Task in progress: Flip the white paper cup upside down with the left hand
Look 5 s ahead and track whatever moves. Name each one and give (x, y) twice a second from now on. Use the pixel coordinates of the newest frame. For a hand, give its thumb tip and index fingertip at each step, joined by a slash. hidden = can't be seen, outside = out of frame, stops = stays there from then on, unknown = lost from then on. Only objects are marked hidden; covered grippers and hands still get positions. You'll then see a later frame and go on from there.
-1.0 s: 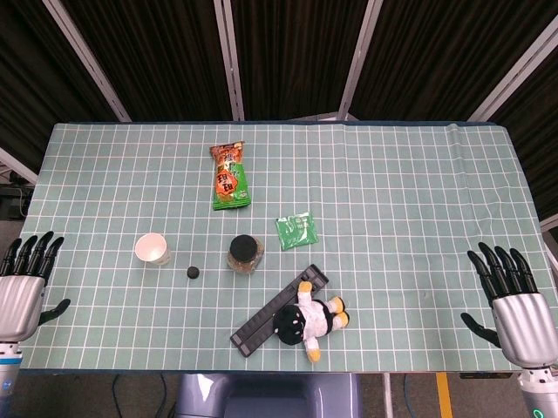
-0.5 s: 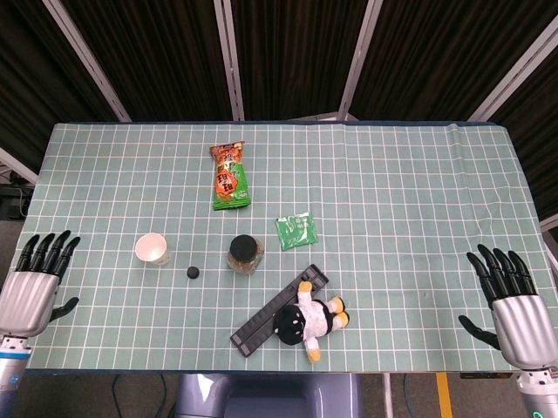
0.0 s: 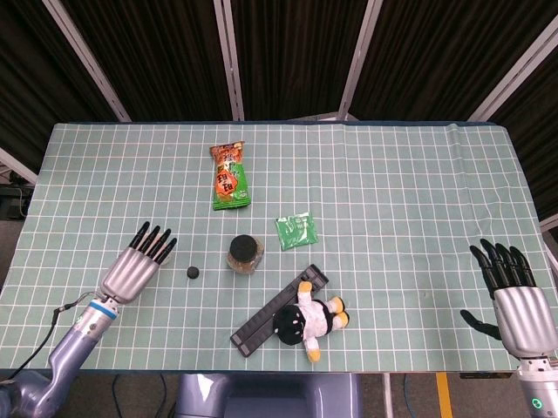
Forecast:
white paper cup: hidden hidden (152, 249) (147, 250) (143, 248) (141, 240) hidden (141, 238) (142, 238) (153, 238) (182, 255)
left robot hand: (157, 272)/(175, 239) (164, 264)/(185, 232) (156, 262)/(170, 241) (146, 260)/(148, 235) (143, 260)/(142, 234) (139, 263)/(139, 212) (150, 253)/(166, 213) (154, 250)/(174, 217) (152, 249)/(161, 225) (163, 248)/(157, 221) (185, 262)/(179, 235)

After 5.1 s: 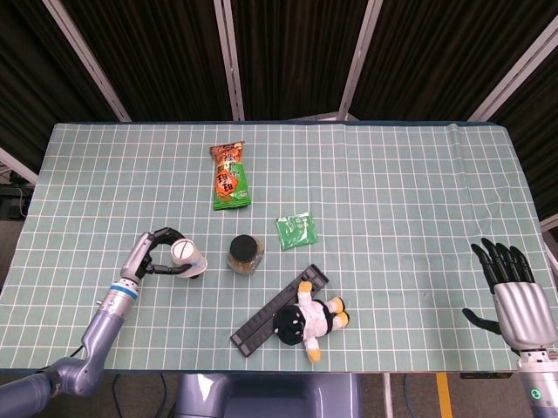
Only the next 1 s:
left robot hand: (190, 266)/(184, 239) (196, 271)/(190, 244) (190, 274)/(175, 220)

